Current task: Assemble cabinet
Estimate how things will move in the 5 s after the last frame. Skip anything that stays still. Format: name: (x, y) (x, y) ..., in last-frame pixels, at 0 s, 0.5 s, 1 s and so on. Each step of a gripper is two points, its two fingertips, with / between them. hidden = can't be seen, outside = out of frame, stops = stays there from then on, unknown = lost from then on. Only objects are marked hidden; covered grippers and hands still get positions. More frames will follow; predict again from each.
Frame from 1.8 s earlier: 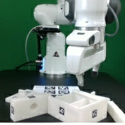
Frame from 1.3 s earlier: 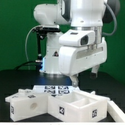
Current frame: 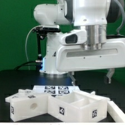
white cabinet body: (79, 107) (79, 107) (79, 107) (79, 107) (79, 107) (82, 108) (83, 108) stops
white block with round hole: (29, 107) (29, 107) (29, 107) (29, 107) (27, 107) (23, 108) (21, 109) stops
gripper: (78, 85)/(104, 82) (84, 88)/(112, 89) (83, 97)/(109, 100) (88, 99)/(109, 102) (97, 100)/(100, 100) (104, 101)/(104, 101) (107, 101)/(107, 101) (94, 102)/(102, 104) (87, 103)/(108, 111) (87, 103)/(109, 111) (94, 104)/(102, 108)

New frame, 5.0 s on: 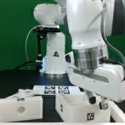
white cabinet body: (83, 108) (87, 108) (91, 109) (93, 109) (95, 109) stops
gripper: (94, 104)/(102, 108) (101, 106)/(102, 107) (108, 108)/(110, 109) (108, 109)/(110, 110) (110, 110)/(111, 111) (107, 107)/(114, 114) (103, 101)/(117, 111) (97, 95)/(109, 103) (82, 91)/(98, 94) (79, 93)/(103, 93) (69, 92)/(91, 92)

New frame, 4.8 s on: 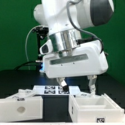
gripper: (69, 91)/(92, 91) (70, 91)/(88, 92) (66, 88)/(77, 90) (47, 86)/(70, 84) (38, 89)/(63, 85) (29, 89)/(52, 86) (13, 89)/(34, 85) (11, 91)/(29, 87) (13, 91)/(28, 87) (12, 96)/(29, 91) (16, 96)/(27, 92)

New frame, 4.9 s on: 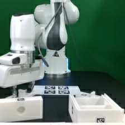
white cabinet door with handle: (21, 95) (23, 95) (40, 91) (48, 90) (59, 88) (71, 86) (82, 86) (86, 87) (89, 87) (90, 88) (91, 88)
gripper: (16, 96)/(27, 92) (26, 94)/(27, 94) (40, 88)/(41, 87) (55, 87)/(55, 87) (59, 87)/(60, 86) (77, 84)/(76, 84) (87, 84)/(87, 83) (90, 85)/(89, 84) (91, 85)/(90, 85) (92, 86)/(92, 86) (94, 86)/(93, 85)

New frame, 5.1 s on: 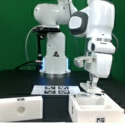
white cabinet door with handle: (92, 88) (92, 89) (93, 90) (94, 91) (94, 92) (95, 93) (96, 95) (98, 97) (102, 100) (103, 102) (102, 102)
gripper: (94, 86)/(93, 86) (94, 87)/(93, 87) (94, 89)/(94, 89) (96, 89)/(96, 88) (98, 91)/(98, 90) (98, 91)/(98, 90) (101, 94)/(100, 93) (101, 94)/(100, 94) (105, 98)/(104, 97) (105, 100)/(104, 99) (106, 101)/(103, 98)

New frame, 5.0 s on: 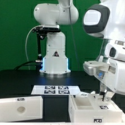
gripper: (106, 101)/(103, 98) (109, 97)/(101, 90) (109, 98)/(101, 90) (108, 91)/(100, 84) (107, 91)/(100, 85) (107, 84)/(99, 78) (106, 84)/(98, 78) (100, 81)/(99, 77) (99, 81)/(99, 78) (92, 84)/(98, 80) (90, 83)/(102, 81)

